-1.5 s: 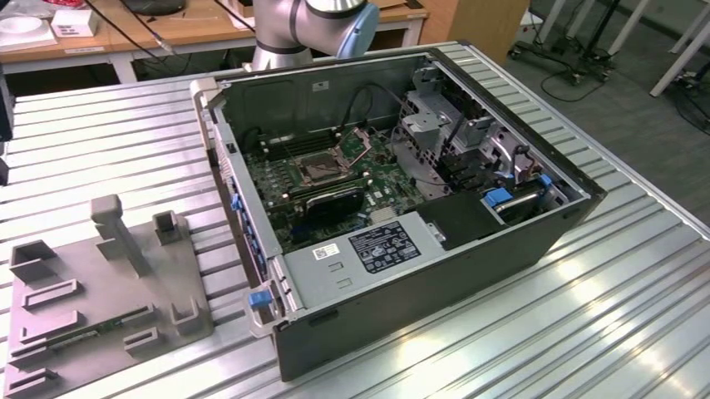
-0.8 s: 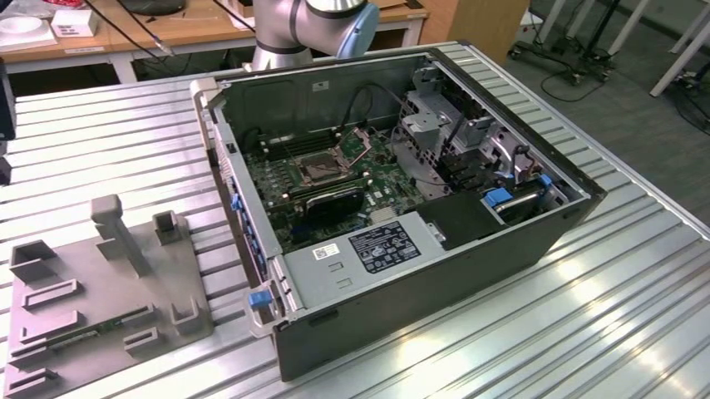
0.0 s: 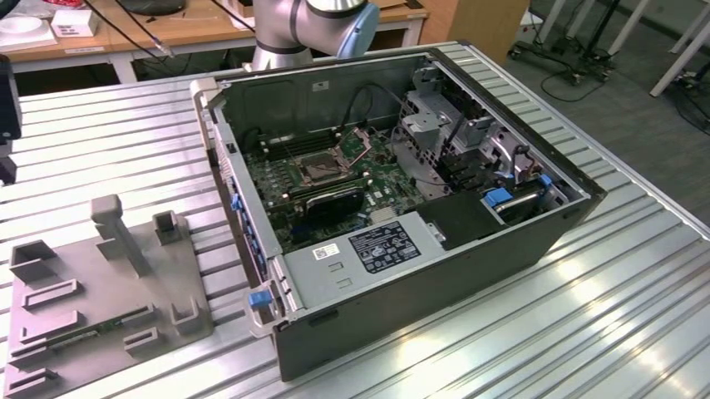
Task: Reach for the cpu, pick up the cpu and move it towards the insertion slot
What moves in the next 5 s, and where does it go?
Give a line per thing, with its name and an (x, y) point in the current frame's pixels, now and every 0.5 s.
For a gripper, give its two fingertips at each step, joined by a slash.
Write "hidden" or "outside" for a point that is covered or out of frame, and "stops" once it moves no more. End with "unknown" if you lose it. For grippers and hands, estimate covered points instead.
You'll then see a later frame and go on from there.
silver square CPU: hidden hidden hidden (0, 174) (1, 173) (2, 172) (4, 171) (6, 169) (11, 169) (17, 168) (22, 167)
gripper: (11, 176)/outside (21, 174)/outside (27, 173)/outside (32, 172)/outside (37, 171)/outside (42, 171)/outside (47, 170)/outside (52, 169)/outside (58, 168)/outside (63, 167)/(1, 180) (68, 166)/(7, 178)

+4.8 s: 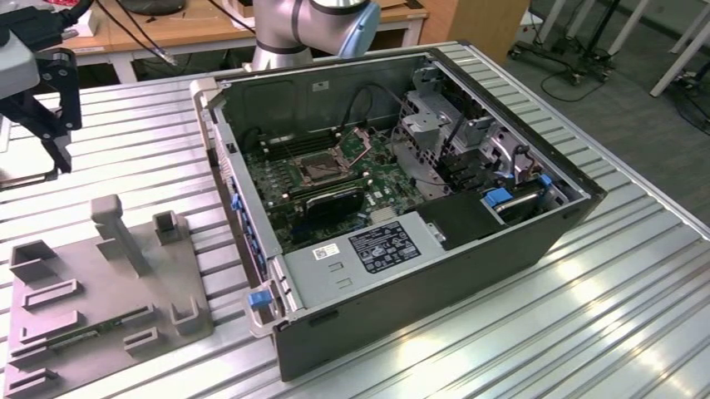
silver square CPU: (20, 167) (24, 167) (29, 166) (33, 165) (38, 164) (42, 164) (45, 163) (49, 162) (53, 162) (57, 160) (62, 159)
gripper: (66, 166)/(4, 179) (71, 165)/(10, 178) (75, 164)/(14, 177) (78, 164)/(18, 176) (82, 163)/(22, 176) (85, 162)/(26, 175) (88, 162)/(29, 174) (90, 162)/(31, 174) (94, 161)/(36, 173) (98, 160)/(40, 172) (102, 159)/(45, 171)

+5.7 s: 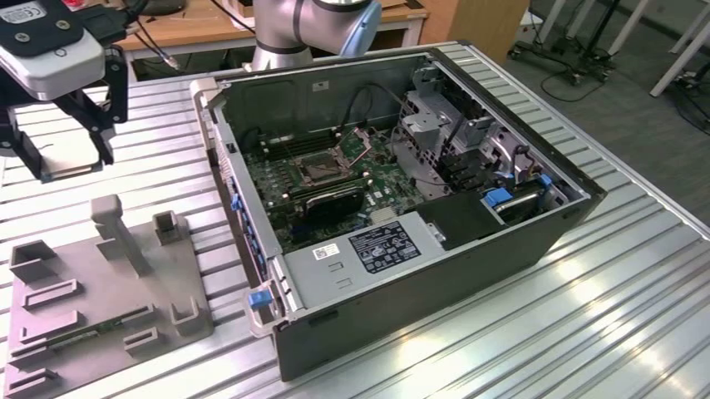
silver square CPU: (69, 158) (73, 158) (77, 157) (81, 157) (85, 156) (89, 155) (92, 155) (95, 154) (99, 153) (104, 152) (109, 151)
gripper: (107, 158)/(51, 170) (111, 158)/(54, 170) (114, 157)/(58, 169) (118, 157)/(62, 168) (121, 156)/(66, 168) (124, 155)/(69, 167) (127, 155)/(73, 166) (130, 154)/(76, 166) (134, 154)/(80, 165) (138, 153)/(84, 164) (142, 152)/(89, 163)

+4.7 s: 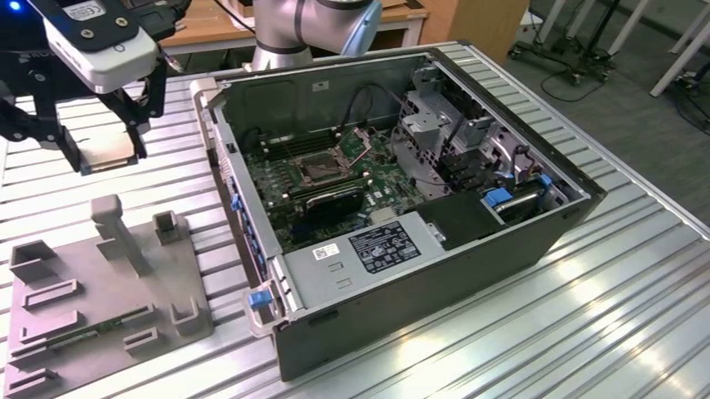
silver square CPU: (106, 152) (111, 151) (116, 150) (120, 149) (125, 148) (129, 148) (133, 147) (137, 146) (140, 145) (144, 144) (147, 144)
gripper: (140, 153)/(86, 164) (144, 152)/(91, 163) (149, 151)/(96, 162) (153, 150)/(101, 161) (157, 149)/(105, 160) (160, 149)/(109, 160) (164, 148)/(113, 159) (168, 147)/(117, 158) (171, 147)/(121, 157) (174, 146)/(124, 157) (177, 146)/(127, 156)

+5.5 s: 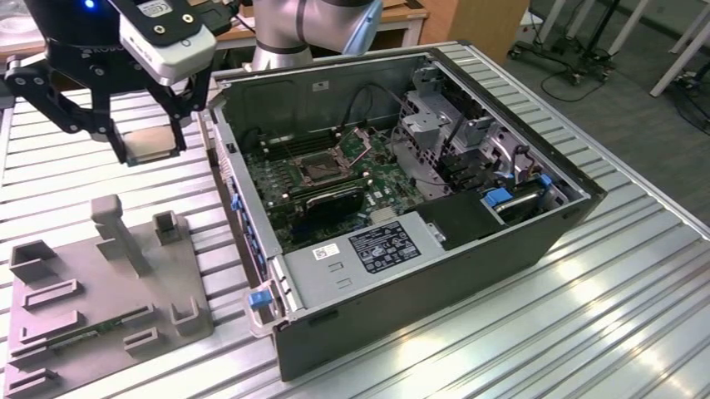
silver square CPU: (150, 144) (153, 143) (155, 143) (156, 142) (158, 142) (161, 141) (167, 140) (173, 139) (178, 139) (182, 138) (185, 138)
gripper: (180, 145)/(130, 156) (182, 145)/(133, 155) (184, 145)/(136, 155) (186, 144)/(137, 155) (187, 144)/(138, 155) (188, 144)/(139, 154) (190, 144)/(141, 154) (200, 142)/(153, 152) (205, 141)/(159, 150) (209, 140)/(162, 150) (212, 139)/(165, 149)

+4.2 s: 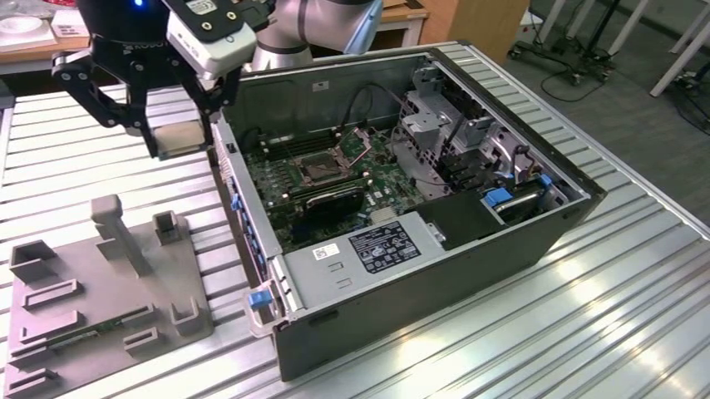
silver square CPU: (180, 139) (183, 138) (186, 137) (189, 137) (192, 136) (195, 135) (197, 135) (200, 135) (202, 134) (204, 134) (209, 133)
gripper: (207, 140)/(160, 150) (210, 140)/(164, 149) (212, 139)/(166, 149) (216, 138)/(171, 148) (219, 138)/(173, 148) (221, 137)/(176, 147) (223, 137)/(178, 147) (225, 137)/(180, 146) (227, 136)/(182, 146) stops

